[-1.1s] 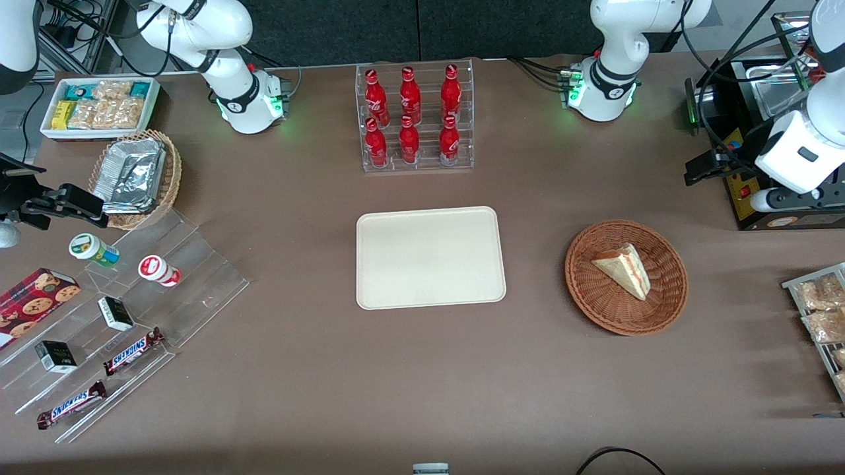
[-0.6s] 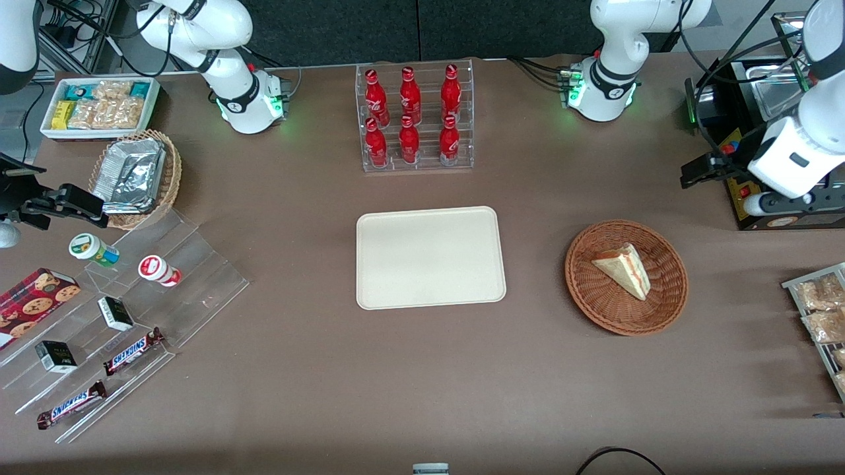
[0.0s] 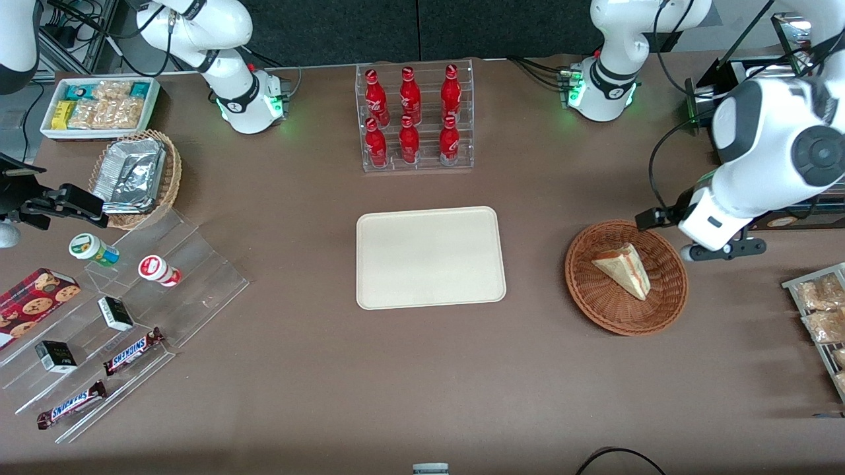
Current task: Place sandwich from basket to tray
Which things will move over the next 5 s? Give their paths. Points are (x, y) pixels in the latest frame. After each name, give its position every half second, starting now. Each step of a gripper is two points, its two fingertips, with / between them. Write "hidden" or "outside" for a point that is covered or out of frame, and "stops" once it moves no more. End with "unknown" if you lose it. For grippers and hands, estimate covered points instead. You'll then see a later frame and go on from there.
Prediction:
triangular sandwich: (625, 269) (625, 269) (625, 269) (625, 269) (625, 269) (626, 270) (626, 265) (564, 262) (502, 260) (468, 258) (451, 258)
gripper: (641, 228)/(683, 222) (626, 261)/(658, 241) (623, 269)/(651, 245) (616, 271)/(642, 248) (618, 271)/(634, 251) (623, 266)/(629, 258) (626, 260)/(630, 255) (567, 253)/(572, 249) (495, 240)/(501, 238) (453, 252)/(459, 251) (433, 248)/(439, 248)

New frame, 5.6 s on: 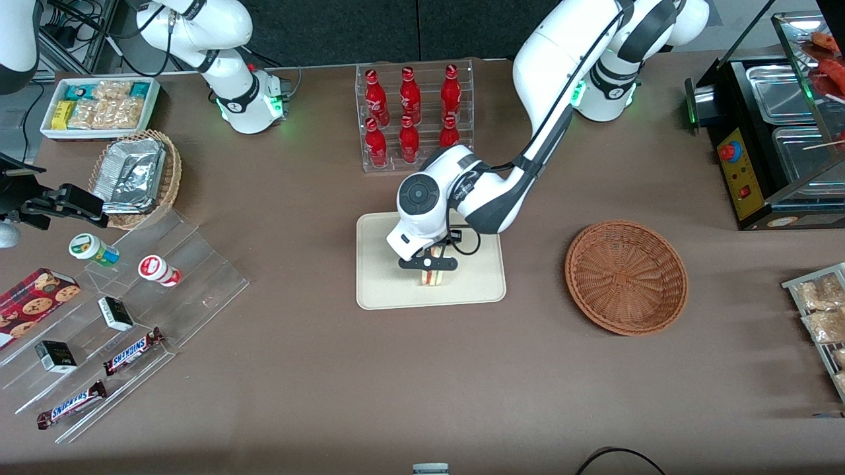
gripper: (433, 245)/(439, 245) (433, 245)/(439, 245) (426, 245)/(445, 244) (414, 248)/(449, 247) (432, 253)/(470, 256) (484, 251)/(527, 254) (547, 272)/(592, 271) (592, 266)/(638, 264) (631, 231)/(678, 226) (663, 194)/(713, 187) unknown

